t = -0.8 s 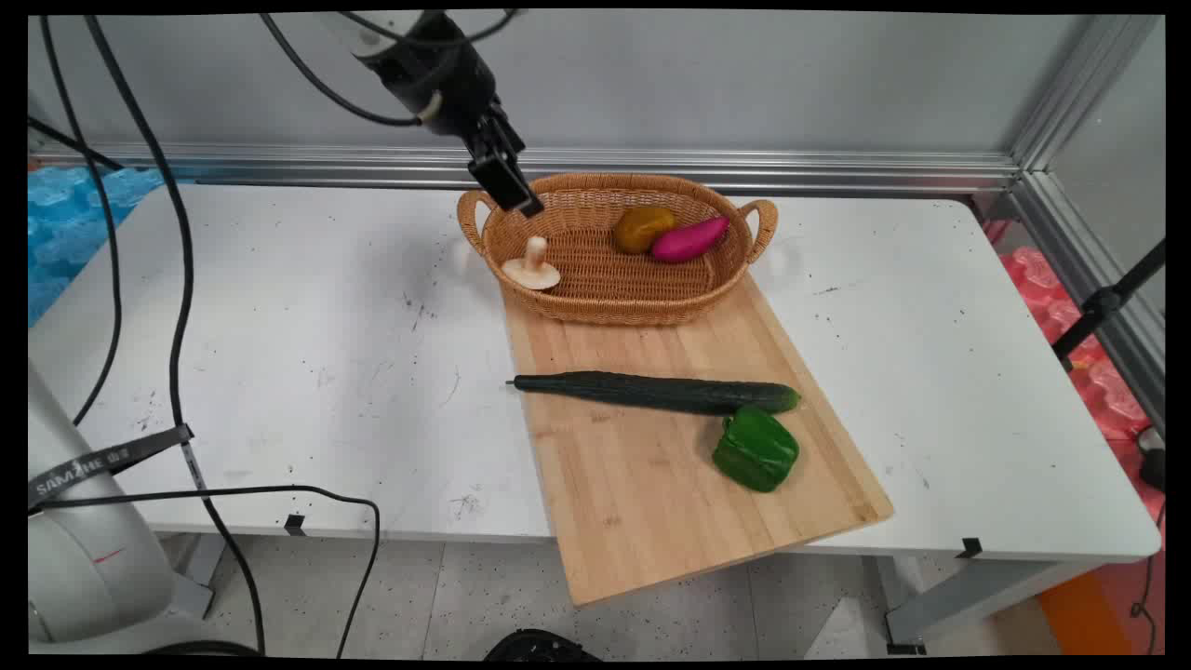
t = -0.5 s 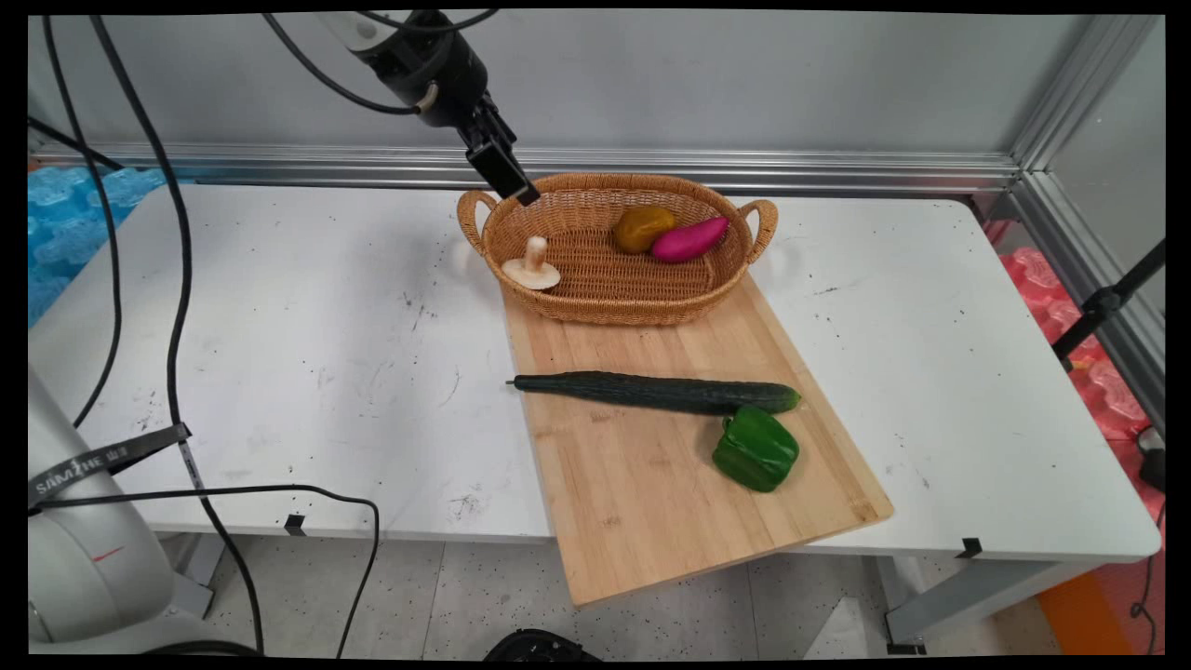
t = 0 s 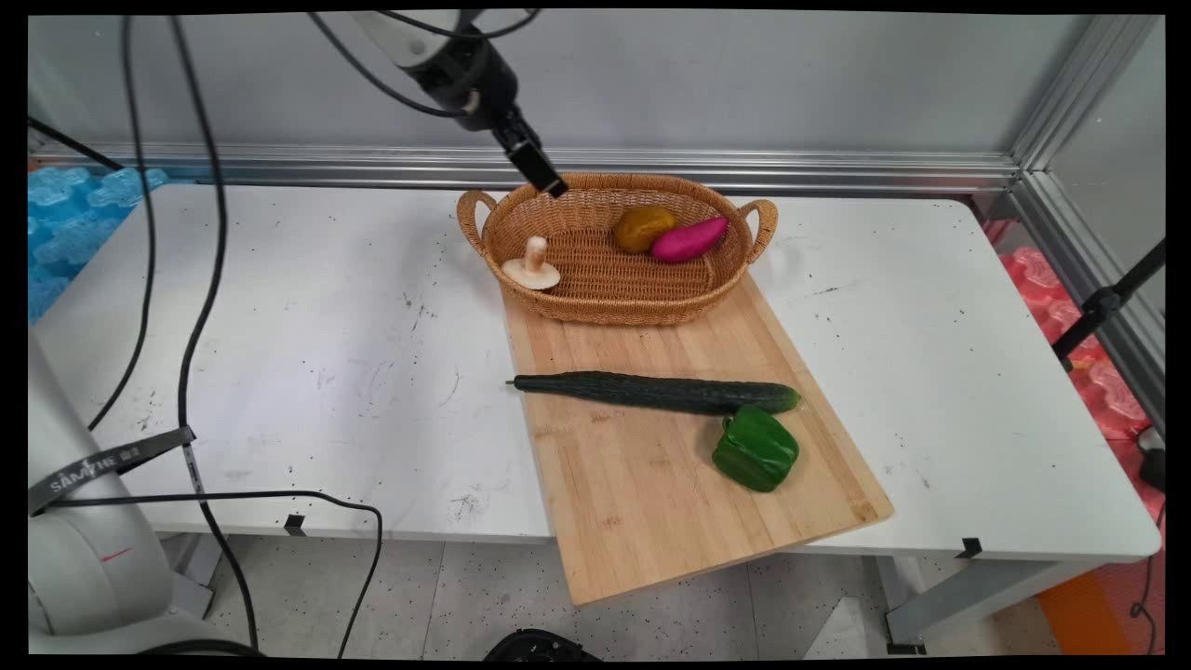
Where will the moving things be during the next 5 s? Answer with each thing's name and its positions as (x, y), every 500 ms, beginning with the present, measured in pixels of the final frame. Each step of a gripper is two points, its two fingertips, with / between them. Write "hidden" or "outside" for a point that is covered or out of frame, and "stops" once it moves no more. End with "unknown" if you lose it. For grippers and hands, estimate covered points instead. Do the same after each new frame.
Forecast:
yellow-brown potato: (644, 229) (644, 229) (644, 229) (644, 228) (644, 225) (639, 226) (627, 233) (616, 240) (599, 293) (595, 365) (606, 421)
black robot gripper: (556, 195)/(564, 186) (604, 212)/(607, 200) (641, 234)/(638, 216) (656, 248)/(650, 225) (654, 247)/(648, 222) (641, 247)/(638, 218) (623, 258)/(626, 220) (605, 270)/(614, 221) (582, 326)/(606, 271) (573, 398)/(608, 342) (585, 453)/(623, 400)

